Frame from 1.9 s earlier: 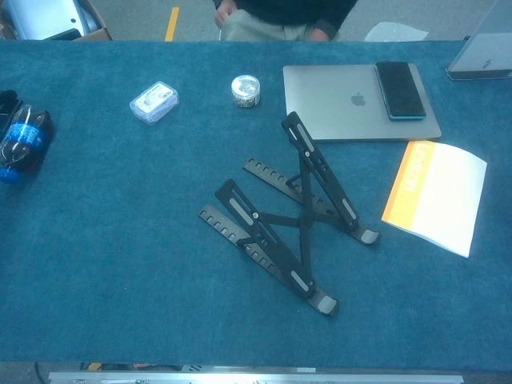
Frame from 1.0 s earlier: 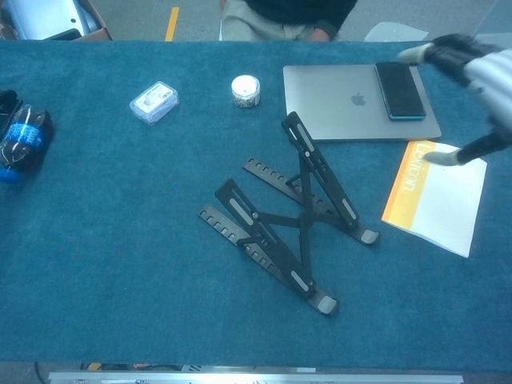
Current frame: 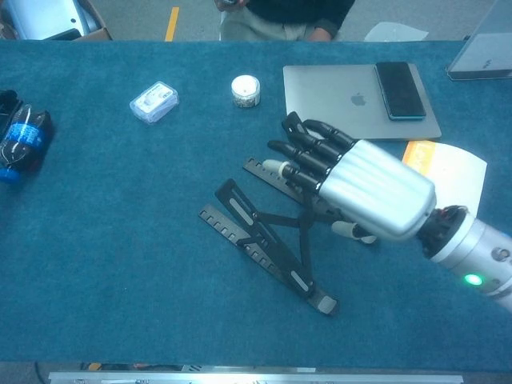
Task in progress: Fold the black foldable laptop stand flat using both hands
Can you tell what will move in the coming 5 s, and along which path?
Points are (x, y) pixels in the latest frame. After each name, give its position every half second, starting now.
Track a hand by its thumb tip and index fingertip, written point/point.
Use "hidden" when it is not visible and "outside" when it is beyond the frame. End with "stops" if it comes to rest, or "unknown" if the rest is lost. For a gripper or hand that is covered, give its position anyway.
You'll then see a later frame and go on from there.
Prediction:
black foldable laptop stand: (288, 216) (286, 215) (266, 198) (240, 174) (236, 170) (236, 170) (236, 170) (235, 170) (232, 172) (236, 176) (249, 186)
right robot hand: (333, 227)/(264, 164) (315, 228)/(245, 174) (287, 213)/(217, 162) (258, 189)/(189, 136) (257, 180)/(194, 104) (259, 157)/(229, 60) (245, 136)/(234, 49) (222, 127)/(218, 53) (210, 134)/(200, 63) (234, 149)/(215, 73) (277, 170)/(249, 86)

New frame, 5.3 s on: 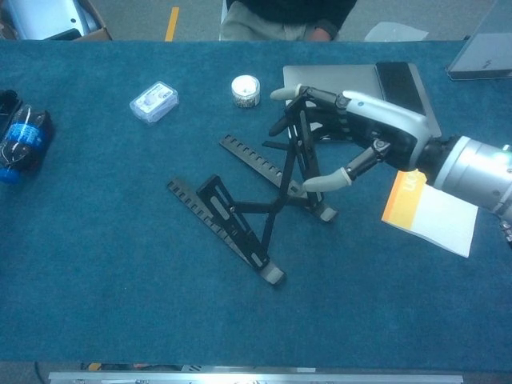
black foldable laptop stand: (260, 194) (280, 209) (298, 222) stops
left robot hand: outside outside outside outside (13, 161)/(27, 75) (39, 179)/(62, 96) (70, 209)/(105, 130) (93, 236)/(137, 159) (121, 239)/(174, 178) (153, 223)/(205, 176) (176, 207)/(223, 172)
right robot hand: (304, 186)/(271, 95) (350, 219)/(310, 120) (392, 258)/(346, 152) (393, 262)/(349, 160) (378, 258)/(334, 154) (368, 253)/(322, 146) (362, 249)/(315, 141) (356, 247)/(309, 140) (349, 250)/(302, 142) (344, 253)/(295, 147) (341, 257)/(292, 151)

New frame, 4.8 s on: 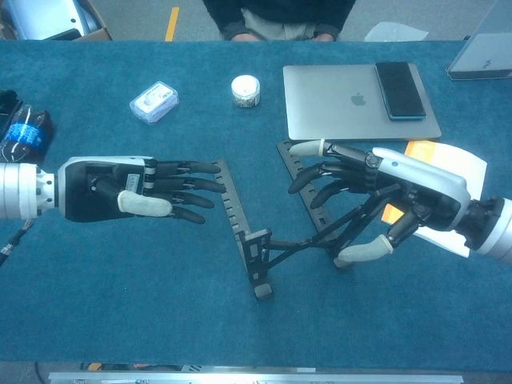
left robot hand: (170, 209)/(219, 169) (184, 203)/(229, 177) (210, 204)/(248, 182) (211, 201)/(249, 187) (218, 176)/(253, 172) (233, 178)/(270, 183) (232, 187)/(268, 193) (230, 194)/(264, 203) (226, 192)/(261, 203) (198, 155)/(233, 158) (157, 121)/(193, 96)
right robot hand: (340, 256)/(290, 150) (343, 258)/(294, 152) (346, 257)/(297, 152) (348, 255)/(300, 150) (350, 256)/(301, 150) (350, 251)/(305, 146) (354, 249)/(308, 146) (355, 246)/(310, 143) (354, 245)/(310, 142) (353, 246)/(308, 137) (338, 238)/(295, 131)

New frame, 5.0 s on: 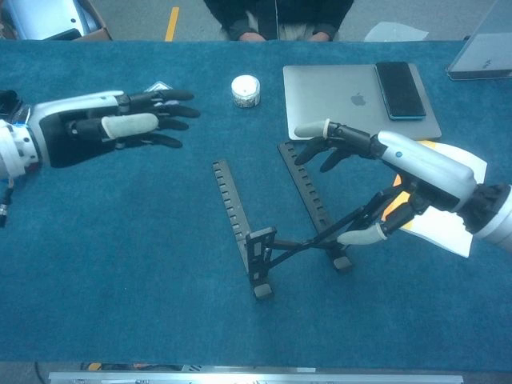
black foldable laptop stand: (299, 223) (294, 219) (284, 205) (280, 209) (278, 211) (278, 211) (278, 211) (278, 211) (276, 211) (264, 210) (251, 208)
left robot hand: (157, 121)/(193, 96) (138, 110)/(171, 62) (126, 114)/(154, 34) (121, 122)/(147, 32) (119, 150)/(157, 69) (133, 181)/(182, 121) (162, 196)/(209, 144) (178, 197)/(219, 145) (185, 200)/(222, 148) (186, 203)/(222, 150) (186, 206)/(222, 153)
right robot hand: (338, 238)/(295, 131) (324, 214)/(285, 113) (316, 181)/(282, 86) (326, 170)/(288, 75) (350, 178)/(296, 96) (378, 191)/(316, 130) (374, 206)/(309, 161) (356, 214)/(290, 176) (339, 217)/(273, 183) (320, 220)/(251, 191) (305, 220)/(234, 190)

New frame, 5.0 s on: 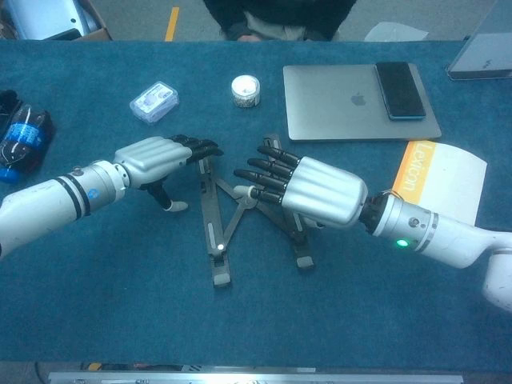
black foldable laptop stand: (251, 208) (241, 206) (238, 206) (232, 208) (227, 210) (225, 211) (224, 211) (224, 211) (224, 211) (224, 211) (219, 211)
left robot hand: (186, 206)/(222, 153) (190, 206)/(225, 153) (192, 207)/(227, 153) (190, 210)/(224, 154) (190, 212)/(223, 155) (185, 208)/(218, 149) (155, 175)/(191, 114) (118, 142)/(145, 70) (110, 134)/(129, 62) (104, 130)/(118, 57) (98, 124)/(110, 50)
right robot hand: (305, 220)/(234, 190) (293, 219)/(222, 189) (287, 218)/(217, 187) (277, 218)/(205, 189) (269, 219)/(197, 190) (264, 219)/(193, 187) (263, 216)/(193, 172) (276, 213)/(201, 165) (270, 215)/(186, 200) (271, 221)/(190, 218) (261, 222)/(178, 220)

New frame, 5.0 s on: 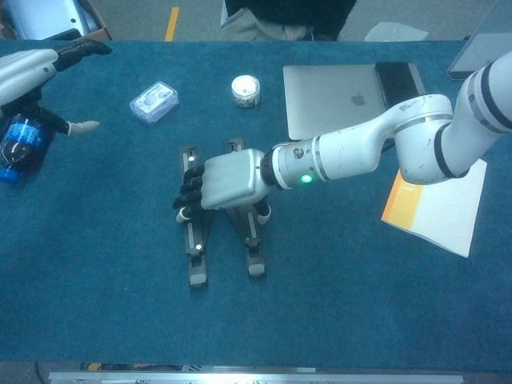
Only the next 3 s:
left robot hand: (98, 124)/(110, 50) (94, 122)/(105, 48) (97, 126)/(109, 53) (100, 128)/(113, 55) (103, 129)/(116, 56) (85, 117)/(99, 40) (35, 110)/(44, 29)
right robot hand: (261, 222)/(178, 220) (254, 223)/(170, 221) (250, 227)/(167, 219) (246, 228)/(163, 215) (245, 220)/(164, 204) (261, 182)/(189, 139) (353, 137)/(310, 62)

